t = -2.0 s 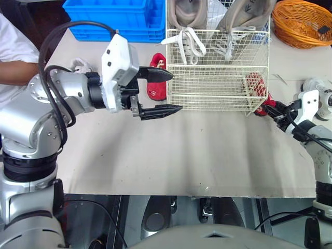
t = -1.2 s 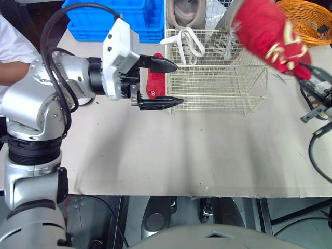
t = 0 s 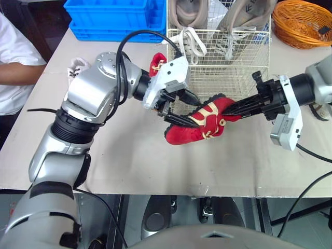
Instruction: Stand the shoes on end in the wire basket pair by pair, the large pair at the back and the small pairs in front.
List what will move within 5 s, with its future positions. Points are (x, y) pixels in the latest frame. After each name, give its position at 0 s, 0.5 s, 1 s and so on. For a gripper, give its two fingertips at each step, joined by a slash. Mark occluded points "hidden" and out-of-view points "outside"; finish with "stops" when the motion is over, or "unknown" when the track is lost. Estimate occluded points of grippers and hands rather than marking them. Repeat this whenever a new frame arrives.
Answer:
small red shoe: (201, 121) (205, 122) (220, 91) (225, 90) (229, 77) (244, 48) (253, 40) (249, 59) stops
left gripper: (201, 105)/(199, 126) (201, 114)/(201, 121) (212, 86)/(213, 93) (215, 85)/(217, 93) (208, 75)/(214, 90) (193, 54)/(206, 81) (183, 45)/(200, 74) (183, 45)/(200, 73) (144, 51)/(160, 68) (148, 61)/(159, 70) (152, 70)/(157, 71)
right gripper: (225, 109)/(222, 114) (231, 118)/(214, 99) (252, 92)/(243, 126) (246, 80)/(236, 91) (246, 70)/(241, 74) (261, 44)/(256, 48) (275, 36)/(264, 40) (279, 57)/(253, 59) (275, 60)/(251, 78) (255, 69)/(233, 91) (238, 76)/(218, 101)

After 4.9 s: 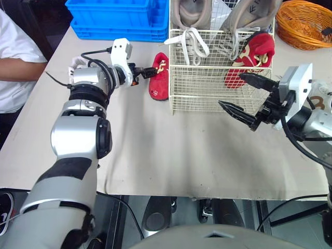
small red shoe: (158, 77) (159, 76) (147, 50) (171, 34) (196, 38) (198, 42) (195, 48) (184, 40) (176, 29) (183, 46) (190, 57)
left gripper: (151, 69)/(158, 71) (154, 72)/(156, 72) (138, 47)/(140, 46) (156, 24)/(160, 23) (179, 26)/(187, 33) (177, 23)/(192, 39) (174, 22)/(186, 34) (163, 21)/(168, 25) (155, 13)/(159, 18) (163, 37)/(173, 42) (161, 50)/(184, 58)
right gripper: (239, 75)/(218, 101) (237, 77)/(216, 102) (233, 73)/(212, 98) (223, 55)/(204, 71) (215, 47)/(202, 52) (214, 53)/(208, 58) (215, 60)/(207, 68) (231, 62)/(216, 77) (258, 65)/(236, 87) (265, 72)/(240, 96) (279, 69)/(252, 93)

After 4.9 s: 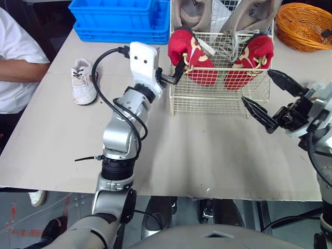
small white and brown shoe: (319, 100) (319, 100) (319, 100) (322, 92) (325, 84) (328, 75) (275, 91) (222, 107) (205, 107) (210, 96) (211, 78)
left gripper: (163, 52)/(185, 58) (151, 42)/(180, 59) (175, 68)/(192, 96) (180, 73)/(194, 103) (184, 79)/(196, 110) (189, 84)/(198, 116) (189, 93)/(193, 123) (188, 101)/(188, 130) (190, 102)/(189, 124) (192, 97)/(195, 108) (191, 84)/(196, 94)
right gripper: (268, 71)/(242, 96) (323, 65)/(293, 80) (330, 100)/(322, 104) outside outside outside outside (224, 101)/(219, 100) (230, 89)/(224, 104) (240, 69)/(231, 110) (238, 69)/(228, 94)

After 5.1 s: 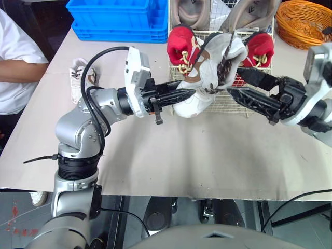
small white and brown shoe: (211, 74) (211, 76) (213, 78) (255, 53) (254, 82) stops
small white and brown shoe: (82, 82) (82, 82) (82, 82) (82, 82) (82, 82) (82, 82) (82, 82) (81, 82) (80, 82) (87, 71) (106, 42)
left gripper: (191, 81)/(196, 91) (192, 82)/(198, 92) (192, 86)/(199, 98) (185, 71)/(197, 98) (187, 74)/(199, 103) (181, 75)/(192, 102) (141, 59)/(157, 78) (113, 63)/(129, 75) (91, 72)/(104, 79) (83, 64)/(94, 67) (97, 30)/(105, 31)
right gripper: (237, 70)/(227, 89) (234, 66)/(219, 77) (229, 74)/(223, 79) (273, 49)/(267, 54) (266, 78)/(260, 82) (289, 87)/(268, 89) (260, 96)/(241, 122) (246, 100)/(229, 132) (238, 103)/(222, 134) (233, 96)/(216, 126) (230, 76)/(213, 100)

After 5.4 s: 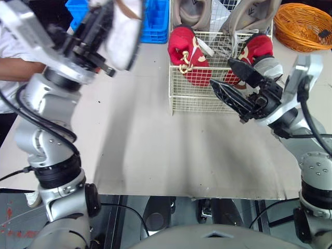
small white and brown shoe: (120, 20) (177, 40) (210, 61) (209, 78) (208, 84) (201, 82) (188, 65) (181, 57) (184, 69) (189, 80) (193, 83)
left gripper: (108, 3)/(114, 2) (161, 33)/(170, 35) (184, 40)/(199, 53) (176, 33)/(196, 61) (189, 57)/(200, 78) (188, 65)/(193, 73) (171, 52)/(177, 59) (161, 51)/(168, 56) (168, 67)/(175, 71) (176, 79)/(185, 87) (174, 91)/(192, 105)
right gripper: (228, 60)/(210, 80) (218, 61)/(205, 70) (214, 70)/(204, 73) (215, 85)/(206, 88) (214, 89)/(205, 94) (222, 90)/(212, 104) (243, 86)/(227, 110) (258, 85)/(238, 111) (260, 94)/(240, 121) (261, 95)/(241, 122) (262, 97)/(242, 123)

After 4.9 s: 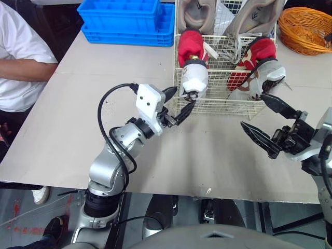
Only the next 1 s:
left gripper: (177, 87)/(196, 101) (159, 108)/(177, 121) (143, 130)/(158, 145)
right gripper: (260, 95)/(240, 122) (267, 104)/(249, 129) (276, 129)/(261, 149)

